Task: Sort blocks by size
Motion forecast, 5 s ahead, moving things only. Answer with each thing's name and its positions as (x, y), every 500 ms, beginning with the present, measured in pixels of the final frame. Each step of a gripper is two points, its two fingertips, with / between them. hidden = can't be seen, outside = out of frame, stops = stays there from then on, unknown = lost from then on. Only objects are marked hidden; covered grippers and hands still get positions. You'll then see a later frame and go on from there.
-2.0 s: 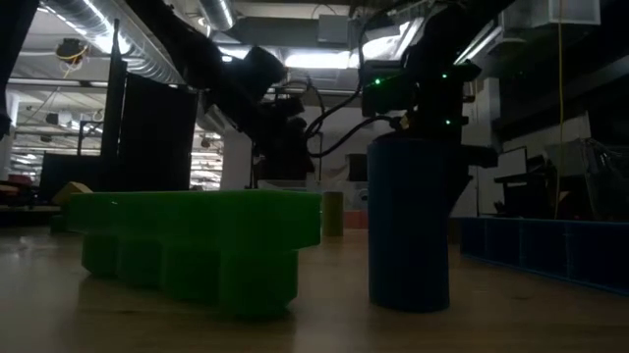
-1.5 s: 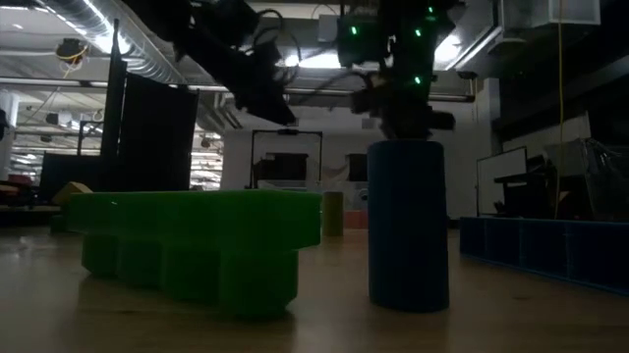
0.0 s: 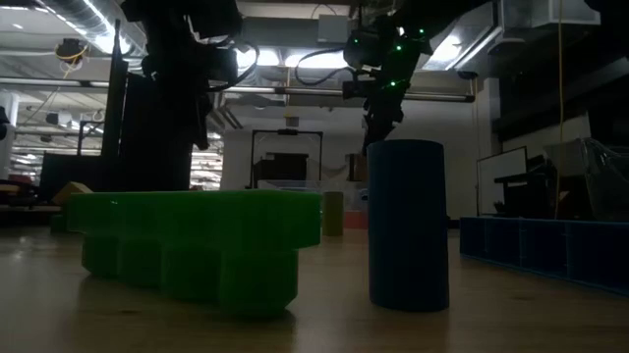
yellow wooden block: (81, 203) (81, 203) (81, 203) (81, 203) (81, 203) (81, 203) (83, 202) (106, 196) (193, 171) (343, 138) (365, 172)
robot's left gripper: (204, 147)/(197, 143) (150, 152)/(142, 147) (109, 179)/(96, 177) (103, 192)/(87, 192) (102, 194)/(87, 195) (99, 198)/(86, 202) (97, 198)/(90, 200) (116, 191)/(110, 192) (216, 158)/(214, 157) (338, 136)/(343, 135) (361, 159)/(367, 158)
robot's right gripper: (365, 149)/(365, 148) (365, 150)/(365, 147) (365, 150)/(365, 147) (365, 150)/(365, 147) (366, 150)/(366, 147) (367, 150)/(367, 148) (367, 150)/(367, 148) (369, 136)/(369, 133) (380, 111)/(381, 110) (402, 93)/(403, 95) (411, 69)/(410, 80)

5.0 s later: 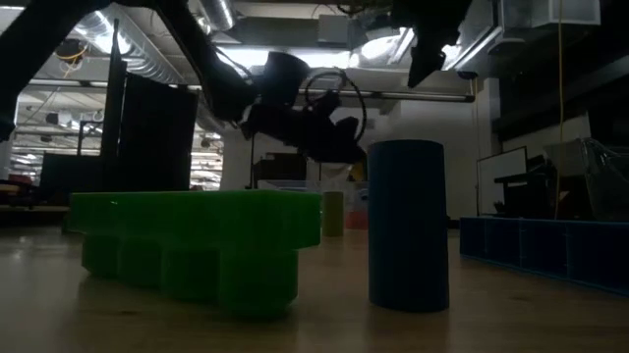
yellow wooden block: (365, 172) (362, 199) (361, 203) (360, 207) stops
long blue building brick: (548, 251) (548, 251) (548, 251) (548, 251) (548, 251) (548, 251) (544, 251) (537, 251) stops
robot's left gripper: (361, 159)/(367, 158) (362, 160)/(374, 157) (341, 120)/(349, 118) (313, 118)/(319, 116) (312, 121)/(317, 118) (311, 121)/(317, 118) (310, 117)/(316, 114) (262, 103)/(265, 99) (156, 119)/(161, 114) (149, 119)/(161, 115) (120, 137)/(140, 137)
robot's right gripper: (411, 69)/(410, 80) (425, 42)/(423, 61) (517, 104)/(491, 114) (550, 189)/(512, 190) (555, 221)/(516, 218) (551, 240)/(530, 238) (527, 227)/(512, 226) (446, 169)/(441, 168) (393, 142)/(391, 140) (380, 153)/(379, 151) (378, 157)/(377, 152)

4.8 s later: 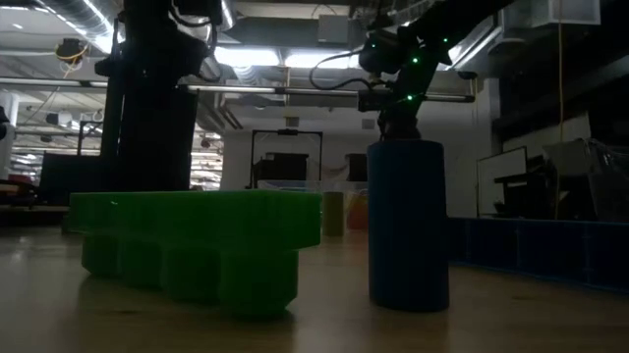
green building brick: (108, 220) (108, 220) (108, 220) (105, 220) (156, 186) (229, 123) (269, 76) (272, 60) (273, 48) (275, 42) (274, 38)
robot's left gripper: (143, 121)/(160, 118) (99, 170)/(123, 174) (80, 211)/(108, 214) (91, 225)/(108, 227) (130, 213)/(143, 208) (259, 107)/(261, 88) (272, 87)/(268, 67) (274, 81)/(270, 60) (280, 66)/(276, 45) (283, 58)/(278, 36) (284, 54)/(279, 32)
robot's right gripper: (379, 157)/(378, 153) (378, 157)/(378, 152) (379, 158)/(379, 153) (414, 157)/(411, 153) (437, 128)/(436, 126) (439, 113)/(437, 117) (365, 53)/(359, 58) (322, 55)/(320, 51) (311, 31)/(310, 26) (317, 18)/(318, 11) outside

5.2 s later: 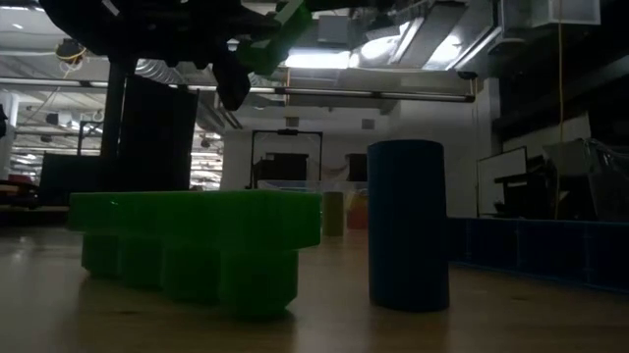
green building brick: (274, 36) (274, 35) (286, 41) (314, 56) (425, 83) (582, 41) hidden hidden (621, 200) (625, 222) (625, 222)
robot's left gripper: (284, 54)/(280, 32) (285, 52)/(280, 31) (285, 53)/(278, 28) (280, 78)/(272, 46) (274, 101)/(266, 74) (273, 104)/(265, 79) (273, 100)/(262, 76) (261, 81)/(239, 53) (263, 79)/(243, 54) (240, 116)/(204, 90) (203, 144)/(152, 121)
robot's right gripper: outside (293, 8)/(295, 0) (287, 3)/(287, 2) (308, 37)/(308, 36) (402, 72)/(402, 72) (573, 72)/(571, 74) outside outside outside outside outside

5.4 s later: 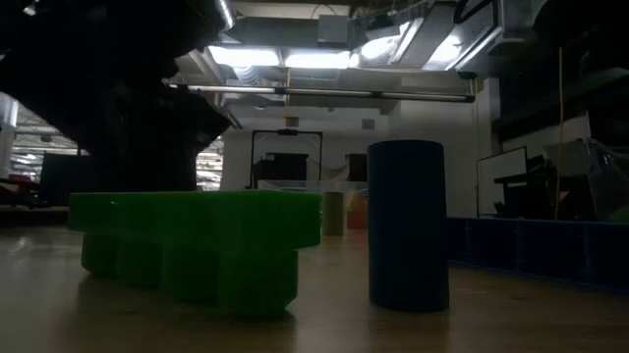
green four-stud building brick: (199, 245) (183, 243) (68, 168) (107, 82) (299, 45) (337, 79) (334, 107) (331, 120) (329, 130) (328, 141) (328, 143)
robot's left gripper: (184, 185)/(120, 165) (174, 219)/(106, 207) (136, 230)/(123, 227) (175, 180)/(172, 179) (321, 85)/(321, 84) (317, 110)/(318, 110) (300, 138)/(301, 137) stops
robot's right gripper: outside outside outside outside (549, 9)/(534, 34) outside/(427, 8) (369, 44)/(376, 43) (345, 63)/(350, 60) (350, 91)/(354, 86) (353, 137)/(354, 127) (355, 140)/(357, 130)

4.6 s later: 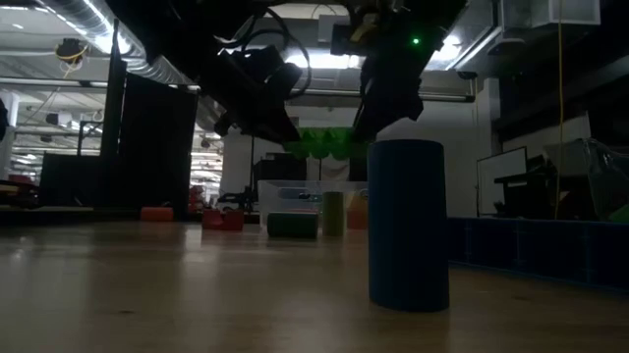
green four-stud building brick: (328, 142) (328, 143) (328, 145) (332, 152) (355, 154) (443, 129) (526, 86) hidden hidden hidden hidden
robot's left gripper: (297, 140)/(298, 140) (297, 139)/(299, 138) (297, 139)/(299, 139) (296, 138)/(299, 137) (294, 137)/(304, 134) (293, 138)/(302, 137) (290, 141)/(298, 142) (291, 141)/(299, 141) (286, 147)/(294, 148) (253, 183)/(254, 190) (240, 190)/(248, 193)
robot's right gripper: (353, 137)/(354, 127) (357, 141)/(358, 131) (363, 149)/(363, 139) (366, 153)/(365, 152) (385, 164)/(385, 163) (484, 116)/(482, 116) (624, 57)/(621, 58) outside outside outside outside

